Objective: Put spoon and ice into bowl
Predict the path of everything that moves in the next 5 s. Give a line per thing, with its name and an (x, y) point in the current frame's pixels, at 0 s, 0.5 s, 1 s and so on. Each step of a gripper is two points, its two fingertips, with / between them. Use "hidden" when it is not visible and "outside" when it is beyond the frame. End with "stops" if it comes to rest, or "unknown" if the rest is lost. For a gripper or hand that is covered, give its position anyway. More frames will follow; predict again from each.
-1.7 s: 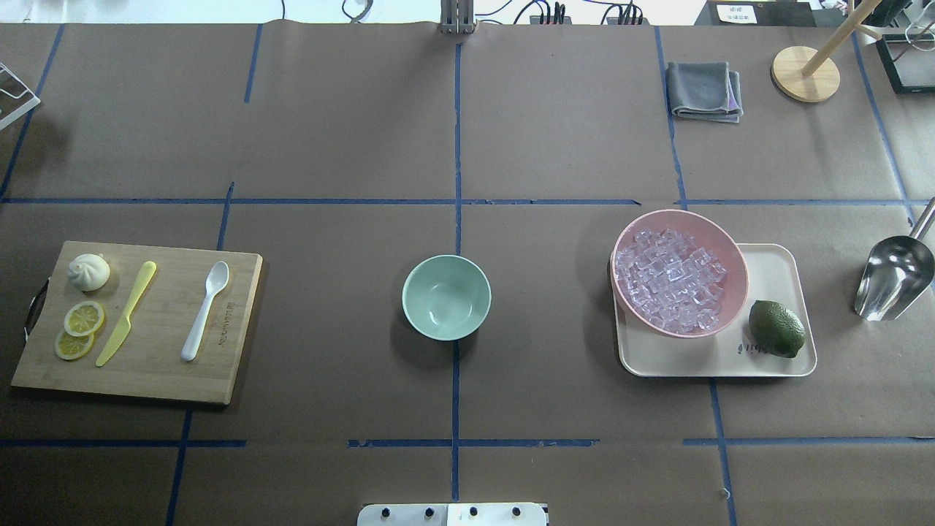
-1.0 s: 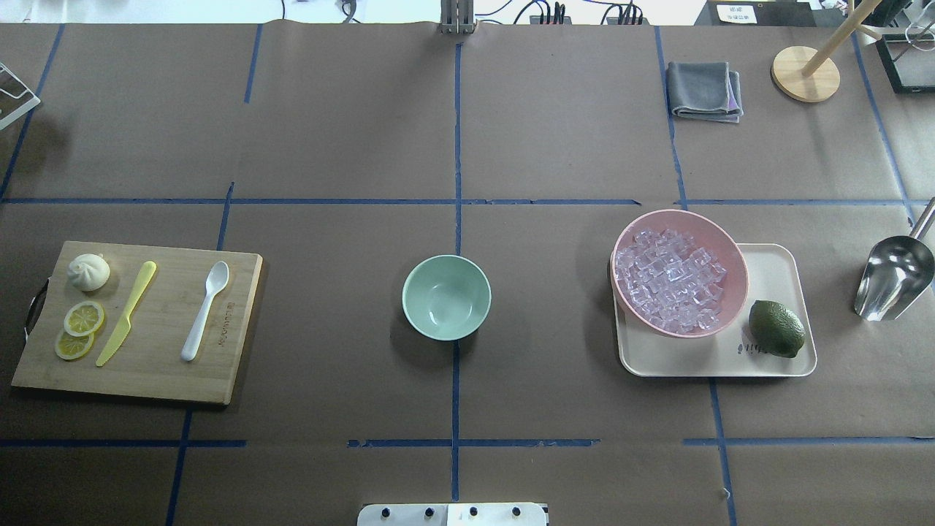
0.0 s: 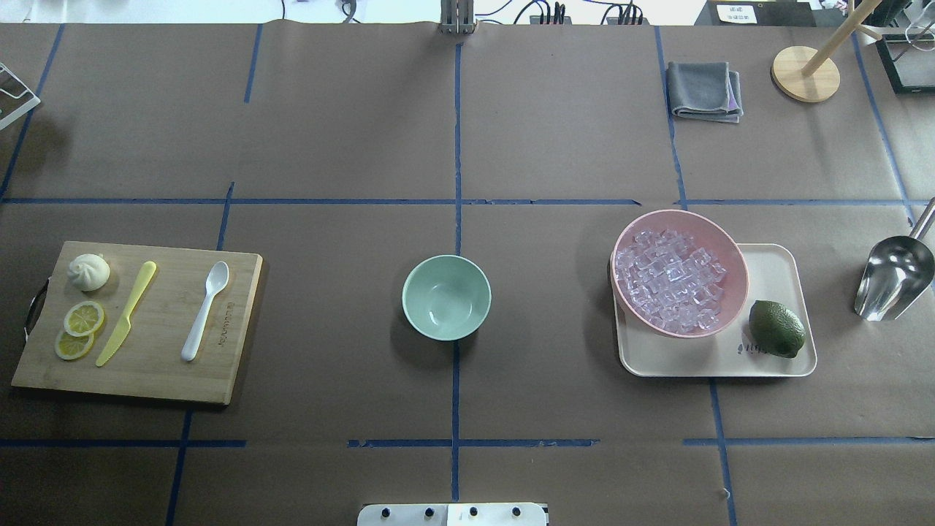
white plastic spoon: (206, 308) (206, 308) (206, 308) (206, 308) (206, 308) (206, 308) (206, 308) (206, 308) (208, 308) (210, 307) (240, 288)
robot's left gripper: outside (55, 255)/(108, 261) (165, 286)/(215, 296) (168, 297)/(216, 306) (175, 305)/(222, 314) (186, 312)/(226, 321) (186, 313)/(225, 321) (189, 314)/(222, 321) (199, 316)/(213, 320) (203, 315)/(213, 317) (223, 299)/(233, 301)

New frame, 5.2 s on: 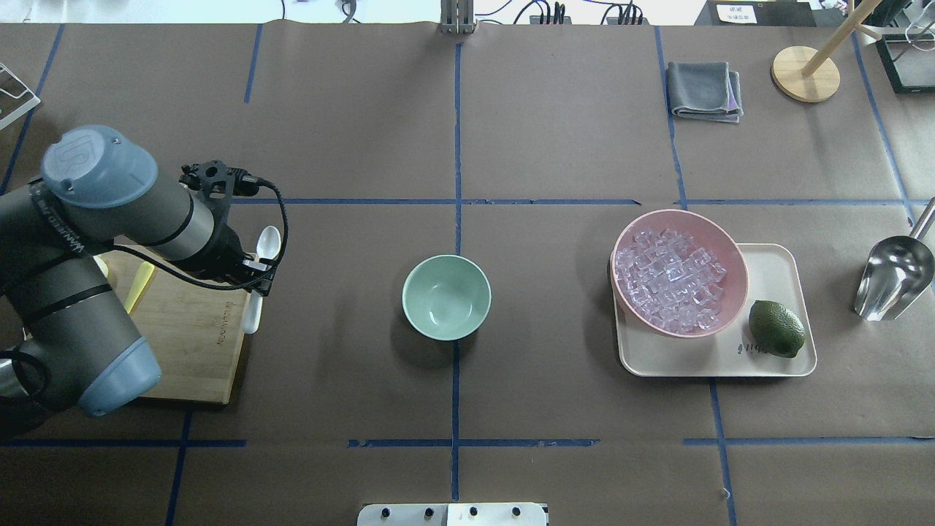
white plastic spoon: (262, 278) (367, 279) (414, 295) (436, 306) (440, 312) (443, 320) stops
robot's left gripper: (257, 287)/(267, 288) (361, 287)/(373, 287) (417, 306)/(428, 307) (431, 313)/(442, 313) (426, 312)/(449, 313) (397, 274)/(440, 273) (295, 236)/(340, 235) (181, 243)/(231, 241) (146, 247)/(206, 242) stops
robot's right gripper: outside outside outside outside outside (925, 228)/outside (773, 211)/(832, 204) (657, 246)/(716, 237) (644, 254)/(700, 245) (648, 264)/(701, 256) (652, 272)/(699, 264)

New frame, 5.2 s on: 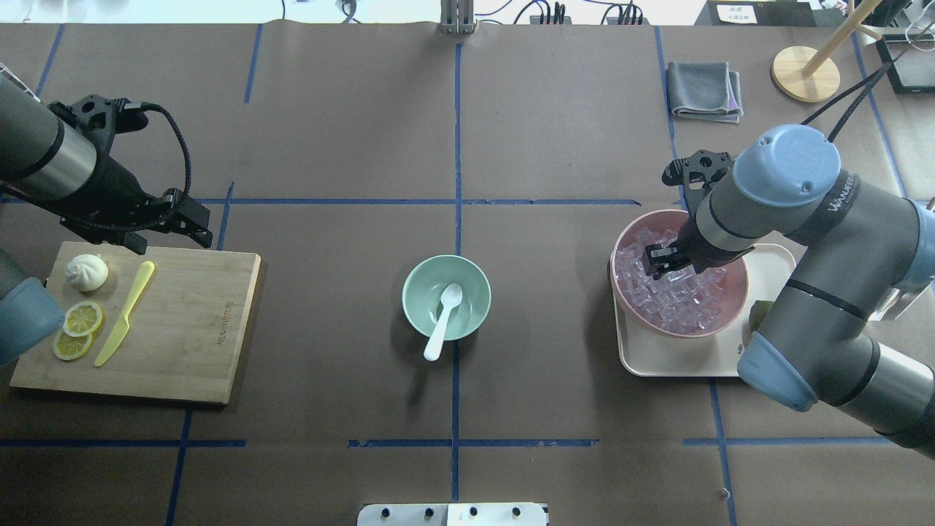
clear ice cube: (668, 272) (668, 272) (615, 285) (547, 298) (450, 302) (439, 301) (438, 297) hidden (443, 285) stops
robot's left gripper: (147, 247)/(207, 241) (147, 247)/(207, 240) (146, 246)/(206, 240) (127, 254)/(189, 248) (125, 257)/(186, 251) (126, 257)/(187, 252) (127, 255)/(188, 250) (123, 253)/(185, 247) (99, 263)/(160, 263) outside/(55, 265) outside
robot's right gripper: (654, 273)/(695, 267) (664, 274)/(679, 271) (636, 272)/(650, 269) (538, 299)/(553, 297) (460, 304)/(475, 304) (448, 304)/(463, 304) (446, 297)/(460, 297) (431, 285)/(479, 287) (529, 218)/(587, 229) (700, 172)/(755, 179) (835, 176)/(891, 169)

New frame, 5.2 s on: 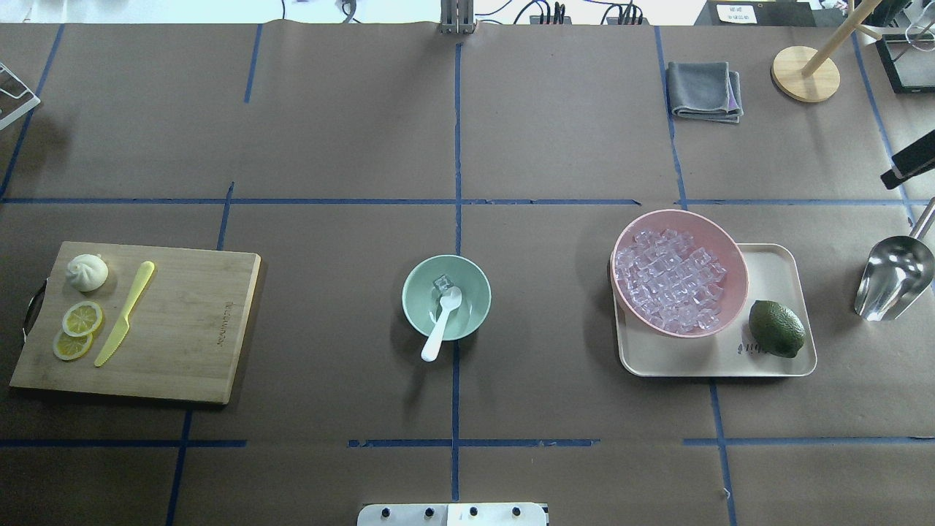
robot's right gripper: (885, 183)/outside outside outside outside outside outside outside stops

